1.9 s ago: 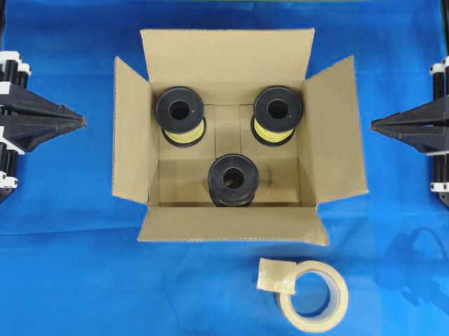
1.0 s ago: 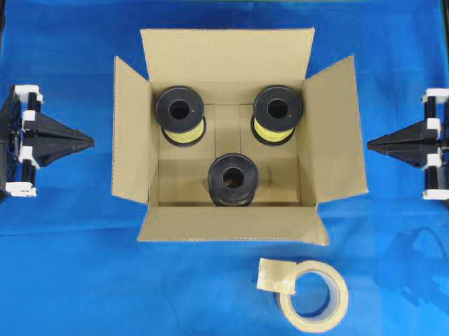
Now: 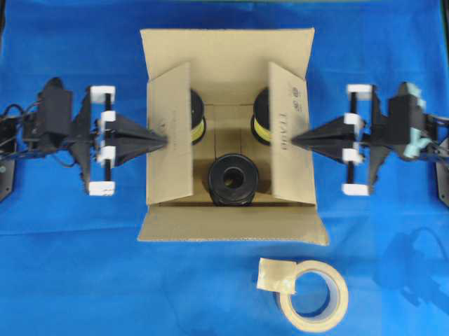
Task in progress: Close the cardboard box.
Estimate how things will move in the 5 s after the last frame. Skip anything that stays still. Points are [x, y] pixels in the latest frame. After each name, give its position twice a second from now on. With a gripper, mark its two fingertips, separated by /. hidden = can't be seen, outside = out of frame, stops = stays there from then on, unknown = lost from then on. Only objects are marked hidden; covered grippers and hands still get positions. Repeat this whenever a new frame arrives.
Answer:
cardboard box: [232, 136] [232, 136] [232, 136] [231, 135] [231, 130] [231, 130] [231, 130] [231, 130] [231, 130] [230, 122] [229, 118]
robot's left gripper: [165, 141]/[165, 144] [185, 142]/[185, 145] [203, 147]/[203, 150] [241, 99]/[242, 102] [257, 72]/[258, 75] [257, 77]/[258, 80] [257, 78]/[258, 81] stops
robot's right gripper: [294, 143]/[294, 138] [268, 145]/[269, 140] [264, 150]/[265, 145] [263, 149]/[263, 144] [261, 149]/[262, 144] [261, 149]/[262, 144] [268, 152]/[269, 146] [318, 209]/[316, 202] [318, 283]/[315, 276] [310, 243]/[307, 237] [297, 174]/[296, 168]

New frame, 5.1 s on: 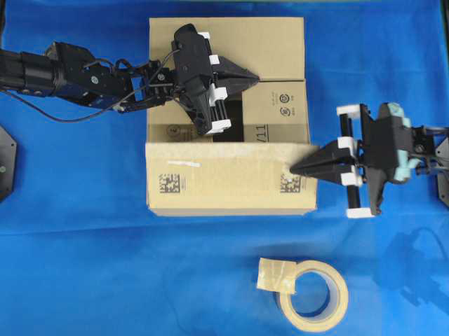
cardboard box: [229, 118] [229, 118] [229, 116] [229, 116] [229, 116] [230, 128] [230, 140] [231, 148] stops
robot's left gripper: [257, 82]/[257, 84] [257, 83]/[257, 85] [256, 51]/[256, 54] outside outside [237, 16]/[238, 19] [224, 51]/[224, 54] [210, 86]/[211, 89] [199, 105]/[199, 107] [196, 113]/[197, 116] [196, 117]/[197, 119]
robot's right gripper: [295, 173]/[295, 167] [289, 169]/[290, 164] [289, 168]/[289, 163] [288, 168]/[288, 163] [288, 168]/[288, 163] [287, 167]/[288, 162] [287, 166]/[287, 161] [286, 165]/[287, 160] [286, 161]/[286, 156] [284, 150]/[285, 145] [284, 141]/[285, 136]

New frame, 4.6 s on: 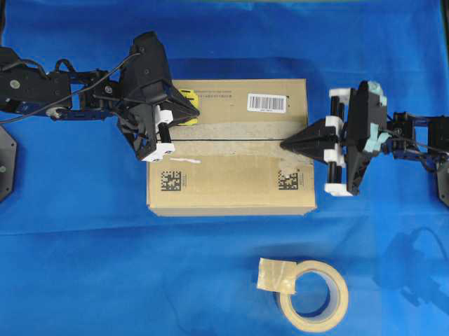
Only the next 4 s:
robot's left gripper: [196, 115]/[196, 117] [196, 117]/[197, 120] [194, 125]/[194, 127] [185, 130]/[185, 133] [184, 140]/[184, 143] [178, 141]/[178, 144] stops

